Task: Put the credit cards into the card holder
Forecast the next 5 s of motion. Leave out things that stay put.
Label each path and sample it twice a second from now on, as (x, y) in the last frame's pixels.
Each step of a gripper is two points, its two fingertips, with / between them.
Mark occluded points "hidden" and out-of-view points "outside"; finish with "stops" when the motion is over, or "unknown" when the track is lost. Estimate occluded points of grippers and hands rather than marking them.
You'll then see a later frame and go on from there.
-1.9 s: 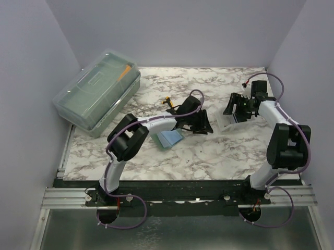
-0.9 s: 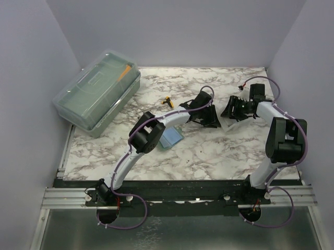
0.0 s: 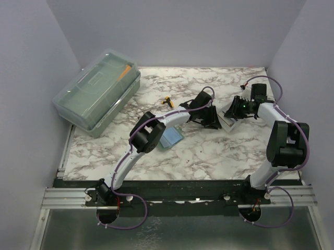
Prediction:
grey credit card with black stripe: (230, 119) (233, 117) (234, 115) (215, 113) (197, 111) (186, 112) (180, 117) (167, 127) (166, 132) (166, 137) (164, 142)
robot's left gripper: (217, 127)/(220, 126) (217, 127)/(220, 126) (215, 128)/(221, 126) (201, 120)/(212, 117) (181, 116)/(190, 113) (183, 115)/(187, 112) (177, 114)/(177, 114) (166, 125)/(166, 125) (163, 136)/(163, 136) (161, 138)/(161, 138) (162, 141)/(162, 141)
robot's right gripper: (225, 115)/(227, 116) (229, 114)/(229, 114) (235, 111)/(235, 111) (230, 102)/(230, 102) (193, 107)/(193, 107) (190, 106)/(190, 106) (186, 109)/(189, 111) (173, 129)/(175, 129) (173, 130)/(174, 130) (179, 136)/(179, 136) (179, 136)/(179, 136)

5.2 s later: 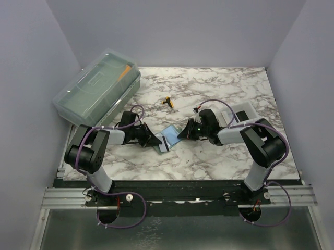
grey credit card with black stripe: (163, 144) (164, 142) (164, 139) (164, 138) (164, 137) (165, 136) (168, 136) (169, 135) (170, 134) stops
robot's left gripper: (161, 142)/(161, 142) (162, 140)/(162, 140) (162, 137)/(162, 137) (163, 136)/(163, 136) (162, 134)/(162, 134) (162, 134)/(162, 134) (166, 134)/(166, 134) (165, 135)/(166, 134) (162, 138)/(163, 136) (167, 134)/(168, 134) (164, 136)/(165, 135)

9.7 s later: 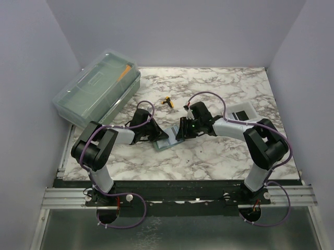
white plastic tray: (239, 116) (239, 116) (239, 116) (239, 116) (239, 116) (239, 116) (238, 116) (235, 118) (232, 119) (230, 120) (229, 120)
pale patterned credit card: (233, 118) (233, 118) (233, 118) (233, 118) (233, 118) (233, 118) (232, 118) (229, 120) (226, 121) (225, 119) (229, 112)
robot's left gripper: (168, 136)/(168, 136) (166, 138)/(167, 138) (156, 134)/(160, 130) (147, 120)/(159, 112) (158, 122)/(170, 117) (157, 125)/(170, 123) (156, 126)/(169, 125) stops
robot's right gripper: (176, 138)/(180, 138) (174, 138)/(177, 138) (163, 138)/(166, 138) (189, 110)/(200, 109) (226, 116)/(243, 116) (221, 119)/(236, 121) (218, 118)/(230, 120) (219, 118)/(226, 119) (221, 118)/(224, 118) (222, 118)/(223, 118) (230, 112)/(230, 112)

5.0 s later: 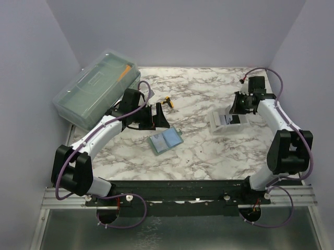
pale patterned credit card: (229, 112) (201, 126) (173, 140) (171, 144) (173, 146) (174, 148) (173, 148) (173, 148) (171, 145) (169, 139) (168, 139)
robot's left gripper: (156, 128)/(169, 126) (146, 146)/(160, 140) (145, 149)/(157, 142) (146, 146)/(156, 141) (147, 144)/(155, 140) (148, 143)/(155, 139) (149, 142)/(154, 139) stops
robot's right gripper: (231, 112)/(231, 112) (193, 109)/(193, 109) (171, 137)/(171, 137) (174, 142)/(174, 142) (175, 143)/(175, 143) (176, 145)/(176, 145) (175, 143)/(175, 143) (175, 145)/(175, 145) (171, 139)/(171, 139) (169, 136)/(169, 136) (168, 136)/(168, 136)

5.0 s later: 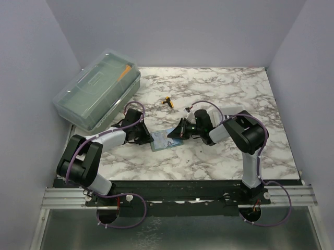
green card holder with blue sleeves: (166, 139) (168, 139) (168, 139) (169, 137) (169, 137) (170, 138) (170, 138) (170, 138) (170, 139) (171, 141) (172, 143)
pale patterned credit card: (168, 139) (169, 139) (170, 138) (170, 137) (171, 137) (172, 138) (171, 137) (169, 139) (167, 140) (167, 143) (168, 146)
robot's left gripper: (151, 141)/(153, 140) (152, 141)/(154, 140) (152, 142)/(155, 141) (155, 143)/(156, 142) (157, 145)/(158, 144) (157, 146)/(159, 145) (158, 146)/(159, 145) (159, 146)/(160, 145) (160, 146)/(161, 145) (159, 147)/(160, 146) (157, 148)/(159, 147)
robot's right gripper: (168, 136)/(168, 136) (170, 137)/(170, 137) (172, 134)/(172, 134) (172, 133)/(172, 133) (173, 134)/(173, 134) (175, 134)/(175, 134) (173, 134)/(173, 134) (173, 136)/(173, 136) (167, 139)/(168, 139) (165, 141)/(169, 141) (164, 143)/(174, 143)

